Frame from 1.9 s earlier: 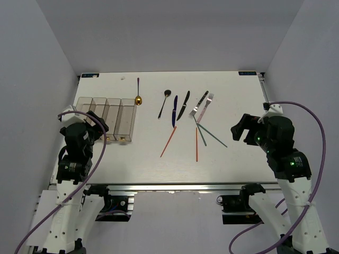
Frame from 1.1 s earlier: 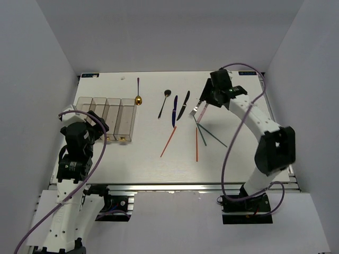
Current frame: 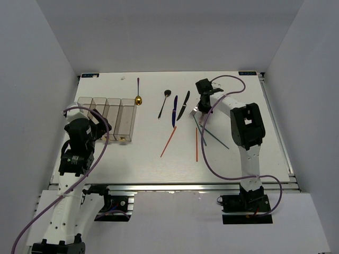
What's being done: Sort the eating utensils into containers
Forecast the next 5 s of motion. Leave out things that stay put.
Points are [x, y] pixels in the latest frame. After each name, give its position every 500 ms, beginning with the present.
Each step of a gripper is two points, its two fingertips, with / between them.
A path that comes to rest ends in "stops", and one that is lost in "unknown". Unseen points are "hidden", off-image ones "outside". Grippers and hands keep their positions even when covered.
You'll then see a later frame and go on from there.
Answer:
pink-handled fork: [206, 109] [202, 97] [151, 112] [122, 108] [126, 117] [128, 121] stops
dark-handled fork: [199, 104] [199, 104] [199, 104] [199, 104] [199, 104] [199, 104] [199, 104] [199, 104] [199, 105] [192, 103] [166, 105]
robot's left gripper: [88, 128]/[105, 119] [88, 128]/[105, 119] [72, 134]/[88, 120] [73, 134]/[88, 121] [74, 134]/[89, 121] [74, 134]/[90, 121] [76, 133]/[91, 121] stops
robot's right gripper: [204, 112]/[206, 113] [200, 97]/[202, 98] [136, 126]/[137, 127] [119, 110]/[121, 111] [120, 114]/[130, 118] [144, 96]/[157, 99] [173, 99]/[184, 100] [199, 96]/[209, 99] [200, 103]/[202, 103] [197, 104]/[198, 105] [142, 111]/[143, 112]

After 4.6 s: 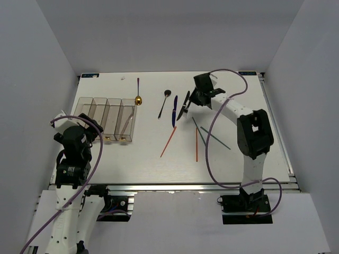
dark-handled fork: [190, 102] [156, 106] [127, 111] [125, 117] [123, 117] [123, 117] [123, 117] [123, 117] hidden hidden hidden
green chopstick: [216, 138] hidden hidden [216, 138] [216, 138] [216, 138] [216, 138] [212, 138] [187, 122] [166, 129] [163, 133]
robot's left gripper: [78, 133]/[93, 120] [77, 133]/[92, 121] [78, 133]/[94, 120] [78, 132]/[94, 120] [78, 132]/[94, 120] [81, 131]/[97, 120] [84, 130]/[100, 120] [86, 130]/[102, 120] [147, 119]/[157, 116] [160, 119]/[169, 120] [159, 114]/[165, 114]
robot's right gripper: [190, 100]/[191, 100] [135, 118]/[136, 118] [126, 107]/[127, 107] [122, 109]/[131, 113] [157, 92]/[170, 91] [209, 127]/[214, 125] [209, 137]/[215, 134] [213, 135]/[213, 135] [183, 117]/[183, 117] [164, 123]/[164, 123] [162, 126]/[162, 126]

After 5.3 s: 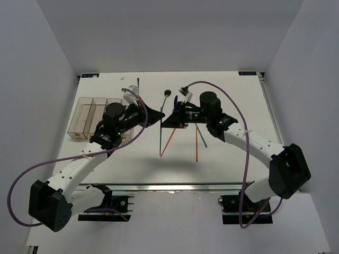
green chopstick: [160, 131] [128, 121] [111, 116] [113, 122] [113, 123] [113, 123] hidden [113, 123] stops
green chopstick: [200, 132] [200, 132] [200, 132] [200, 132] [200, 132] [205, 130] [178, 122] [159, 109] [126, 108] [110, 115] [111, 119]
robot's left gripper: [163, 113]/[163, 113] [128, 94]/[128, 94] [111, 102]/[111, 102] [105, 102]/[115, 103] [98, 103]/[117, 101] [115, 107]/[131, 105] [160, 109]/[167, 107] [165, 109]/[165, 109] [120, 92]/[120, 92] [111, 109]/[111, 109] [103, 109]/[116, 111]
robot's right gripper: [160, 125]/[160, 125] [183, 115]/[193, 117] [188, 128]/[200, 127] [192, 128]/[205, 128] [202, 139]/[206, 138] [207, 138]/[207, 138] [174, 129]/[174, 129] [165, 133]/[166, 133] [181, 128]/[194, 127] [187, 132]/[201, 130] [179, 111]/[195, 112]

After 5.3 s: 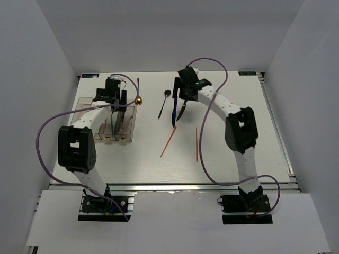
black knife: [184, 106] [184, 106] [184, 106] [184, 106] [191, 112] [192, 116] [191, 119] [190, 121] [190, 122] [188, 123] [187, 122]
robot's left gripper: [102, 106]/[119, 107] [88, 95]/[108, 90] [101, 102]/[119, 99] [102, 102]/[120, 99] [103, 101]/[121, 99] [104, 102]/[121, 98] [111, 100]/[128, 96] [133, 109]/[144, 103] [141, 111]/[150, 105] [143, 112]/[153, 106] [141, 114]/[151, 108]
robot's right gripper: [176, 97]/[191, 99] [186, 100]/[199, 103] [186, 98]/[196, 100] [185, 100]/[191, 100] [192, 107]/[194, 107] [191, 107]/[193, 108] [190, 112]/[192, 112] [189, 113]/[190, 114] [189, 114]/[191, 115] [187, 116]/[189, 116] [185, 115]/[187, 115]

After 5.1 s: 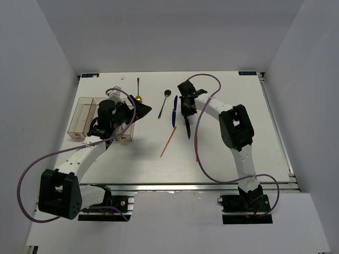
black knife: [187, 122] [186, 122] [187, 127] [185, 131] [180, 131] [172, 133] [168, 130] [141, 101] [106, 102] [94, 112] [96, 114]
robot's left gripper: [140, 113]/[151, 108] [137, 114]/[149, 109] [138, 113]/[149, 108] [152, 115]/[161, 109] [160, 116]/[168, 110] [163, 114]/[169, 109] [167, 112]/[167, 112] [142, 81]/[142, 81] [110, 85]/[110, 85] [98, 94]/[98, 94] [96, 95]/[97, 95]
robot's right gripper: [185, 116]/[187, 115] [185, 116]/[187, 116] [186, 118]/[187, 118] [182, 120]/[184, 120] [174, 123]/[175, 123] [169, 124]/[170, 124] [165, 122]/[166, 122] [184, 109]/[200, 108] [192, 128]/[208, 125] [190, 131]/[205, 127] [191, 131]/[205, 127]

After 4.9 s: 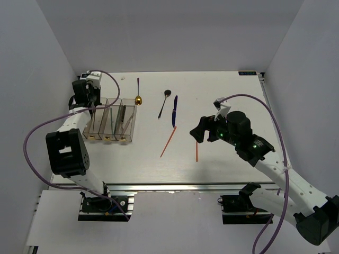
robot's left gripper: [97, 96]/[98, 96] [96, 102]/[102, 103] [81, 97]/[98, 93] [123, 76]/[139, 71] [166, 96]/[180, 96] [171, 101]/[183, 101] [174, 106]/[180, 106] [176, 107]/[178, 107] [175, 107]/[177, 107] [170, 107]/[176, 109] [172, 108]/[177, 110]
robot's right gripper: [190, 131]/[205, 127] [191, 131]/[205, 127] [186, 130]/[200, 126] [194, 125]/[211, 126] [213, 125]/[230, 128] [212, 128]/[228, 130] [211, 129]/[227, 130] stops

